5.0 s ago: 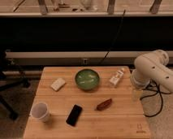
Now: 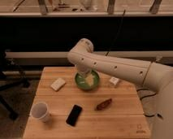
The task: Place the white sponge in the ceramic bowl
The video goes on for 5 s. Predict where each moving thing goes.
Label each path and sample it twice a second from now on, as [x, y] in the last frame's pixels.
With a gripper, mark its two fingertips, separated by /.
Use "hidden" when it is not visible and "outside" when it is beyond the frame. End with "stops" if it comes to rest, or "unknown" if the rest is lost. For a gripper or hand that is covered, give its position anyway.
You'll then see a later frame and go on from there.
robot's right gripper: [89, 85]/[77, 72] [82, 85]/[70, 72] [81, 84]/[68, 73] [78, 83]/[70, 76] [80, 84]/[68, 74] [78, 85]/[66, 75] [78, 85]/[65, 75] [76, 85]/[63, 76] [74, 86]/[61, 78] [71, 87]/[57, 79] [69, 87]/[55, 80]

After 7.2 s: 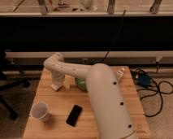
white sponge: [58, 84] [58, 84] [59, 85] [60, 82] [64, 77] [70, 74] [76, 73] [80, 73] [81, 72] [82, 72] [83, 72]
robot's right gripper: [67, 90]/[53, 85] [65, 90]/[52, 85] [59, 88]/[55, 87] [59, 84]/[58, 84] [63, 79]/[62, 78] [69, 76]/[68, 76] [75, 75]/[74, 74] [78, 75]/[77, 74] [79, 75]/[78, 74] [80, 75]/[79, 74] [81, 74]/[80, 74]

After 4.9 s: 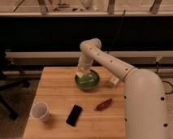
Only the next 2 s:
white sponge: [83, 72] [84, 72] [84, 71] [85, 73] [87, 79]
robot's right gripper: [81, 74]/[80, 74] [83, 76]/[79, 72] [87, 77]/[77, 70] [88, 77]/[78, 70] [90, 77]/[77, 68]

